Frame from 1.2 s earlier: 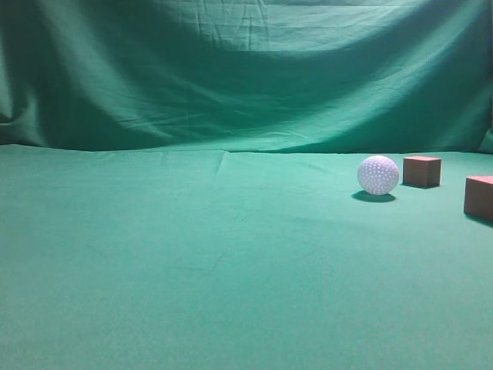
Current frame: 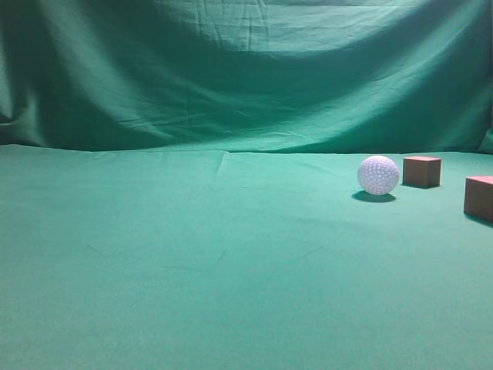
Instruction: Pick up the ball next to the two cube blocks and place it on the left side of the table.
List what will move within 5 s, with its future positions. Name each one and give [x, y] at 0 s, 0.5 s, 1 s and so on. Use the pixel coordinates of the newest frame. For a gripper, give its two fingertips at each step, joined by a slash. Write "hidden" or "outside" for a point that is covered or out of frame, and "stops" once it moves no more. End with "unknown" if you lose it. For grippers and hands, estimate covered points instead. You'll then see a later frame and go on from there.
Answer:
white dimpled ball: [378, 175] [378, 175] [378, 175] [378, 175] [378, 175] [381, 175] [377, 161] [224, 100] [20, 79] [0, 152] [0, 166]
robot's right gripper: outside outside outside outside [375, 89]/[411, 90] [336, 165]/[377, 161] [373, 176]/[395, 169] [198, 38]/[223, 45] outside/[31, 84] outside/[8, 152] outside/[34, 137]

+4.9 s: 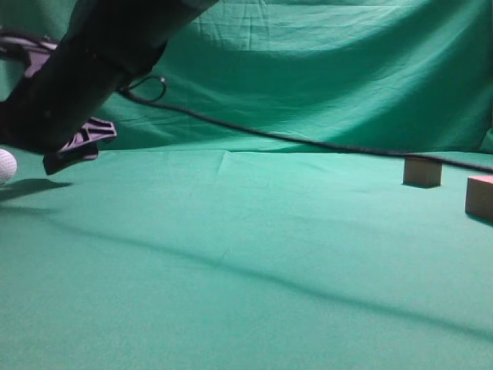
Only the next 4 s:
robot's right gripper: outside/[33, 167] outside outside stops

